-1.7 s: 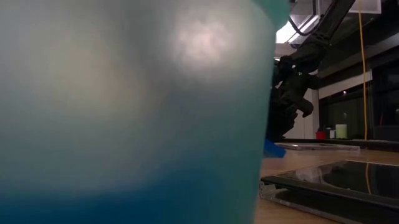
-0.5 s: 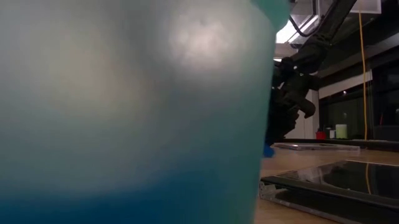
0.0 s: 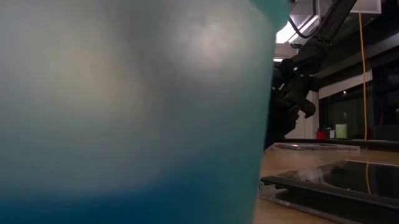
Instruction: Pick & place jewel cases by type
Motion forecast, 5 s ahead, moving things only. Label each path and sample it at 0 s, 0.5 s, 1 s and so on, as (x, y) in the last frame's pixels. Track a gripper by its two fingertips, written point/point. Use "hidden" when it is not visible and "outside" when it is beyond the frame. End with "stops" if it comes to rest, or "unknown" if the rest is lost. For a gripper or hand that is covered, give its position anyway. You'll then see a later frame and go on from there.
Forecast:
robot's left gripper: (205, 97)/(205, 97) (203, 92)/(203, 92) (207, 84)/(207, 84) (215, 71)/(215, 71) (183, 98)/(183, 98) (169, 127)/(177, 124) (172, 139)/(172, 139) (174, 129)/(178, 125) (171, 135)/(181, 126) (175, 151)/(187, 141) (192, 149)/(203, 136)
robot's right gripper: (270, 154)/(270, 154) (269, 154)/(269, 154) (268, 154)/(268, 154) (267, 153)/(267, 153) (267, 153)/(267, 153) (271, 154)/(270, 154) (270, 153)/(269, 153) (265, 152)/(265, 152) (258, 152)/(258, 152) stops

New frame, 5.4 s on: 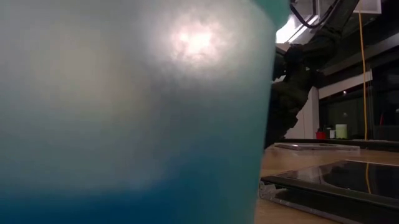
robot's left gripper: (198, 142)/(210, 128) (218, 123)/(230, 110) (243, 87)/(254, 69) (234, 95)/(241, 88) (230, 98)/(231, 97) (228, 76)/(229, 76) (222, 23)/(223, 23) outside outside outside outside
robot's right gripper: (258, 153)/(258, 154) (259, 154)/(259, 154) (263, 159)/(263, 159) (264, 158)/(264, 158) (279, 142)/(279, 142) (284, 122)/(284, 122) (292, 131)/(292, 131) (289, 128)/(289, 128) stops

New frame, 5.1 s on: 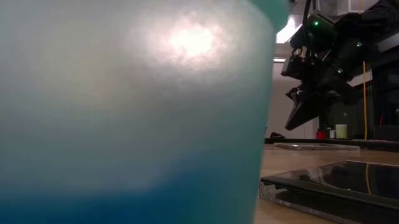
blue wrapper: hidden hidden hidden hidden hidden hidden (184, 25) (171, 48) (151, 87) (129, 119) (101, 125)
robot's left gripper: outside outside outside outside outside outside outside outside (135, 31)/(137, 29) (135, 30)/(155, 10) (42, 12)/outside
robot's right gripper: (288, 127)/(288, 127) (283, 125)/(283, 125) (284, 125)/(284, 125) (285, 124)/(285, 124) (279, 120)/(279, 120) stops

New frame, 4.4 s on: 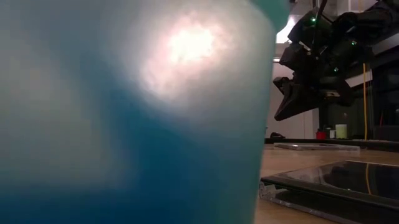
translucent teal plastic bin: (133, 110) (133, 110) (133, 110) (133, 110) (133, 110) (141, 110) (154, 110) (168, 110) (182, 111) (199, 112) (199, 112)
blue wrapper: (134, 118) (106, 124) (79, 130) (67, 142) (84, 154) (100, 158) (116, 157) (133, 155) (149, 153) (166, 151) (172, 145)
robot's left gripper: (143, 33)/(157, 20) (64, 13)/outside outside (57, 32)/outside (90, 32)/outside (125, 44)/(146, 11) (115, 53)/(125, 34) (145, 52)/(157, 28) (163, 60)/(175, 40) (182, 57)/(193, 35) (191, 57)/(203, 34)
robot's right gripper: (278, 118)/(277, 118) (277, 118)/(277, 118) (278, 118)/(278, 118) (278, 117)/(278, 117) (275, 114)/(275, 114) (272, 113)/(271, 113) (271, 114)/(271, 114) (264, 81)/(264, 81) (248, 43)/(248, 43) (214, 40)/(214, 40) (219, 40)/(219, 40)

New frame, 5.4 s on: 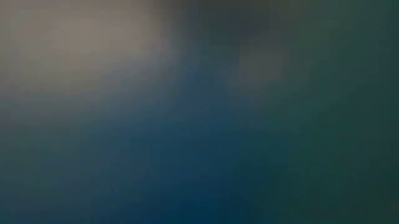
translucent teal plastic bin: (199, 112) (199, 112) (199, 112) (199, 112) (199, 112) (194, 111) (190, 111) stops
blue wrapper: (175, 140) (175, 140) (175, 140) (173, 138) (167, 130) (163, 128) (158, 125) (158, 136) (159, 143) stops
robot's left gripper: (197, 52)/(211, 27) (201, 48)/(215, 24) (202, 51)/(218, 28) (204, 56)/(221, 38) (188, 60)/(204, 45) (192, 45)/(208, 24) (226, 4)/outside (220, 1)/outside outside outside outside
robot's right gripper: (218, 38)/(217, 38) (226, 48)/(226, 48) (230, 49)/(229, 49) (230, 53)/(230, 53) (216, 69)/(215, 69) (212, 51)/(212, 51) (227, 79)/(227, 79) (232, 82)/(231, 82) (241, 57)/(241, 57) (244, 35)/(243, 36) (244, 43)/(243, 44)

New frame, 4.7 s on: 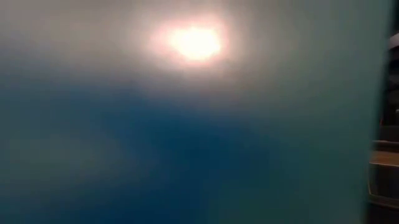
blue wrapper: (159, 143) (159, 143) (159, 143) (162, 171) (168, 173) stops
robot's left gripper: outside outside outside (189, 132)/(189, 132) (198, 29)/(198, 29) outside (233, 32)/(233, 32) (233, 54)/(233, 54) (253, 34)/(253, 34) (251, 36)/(252, 36) (225, 57)/(225, 57)
robot's right gripper: (242, 40)/(242, 40) (248, 51)/(248, 51) (255, 59)/(255, 59) (257, 58)/(257, 58) (258, 58)/(257, 58) (257, 74)/(256, 74) (282, 92)/(282, 92) (295, 105)/(296, 105) (312, 137)/(312, 137) (308, 148)/(308, 148) (298, 145)/(298, 145)

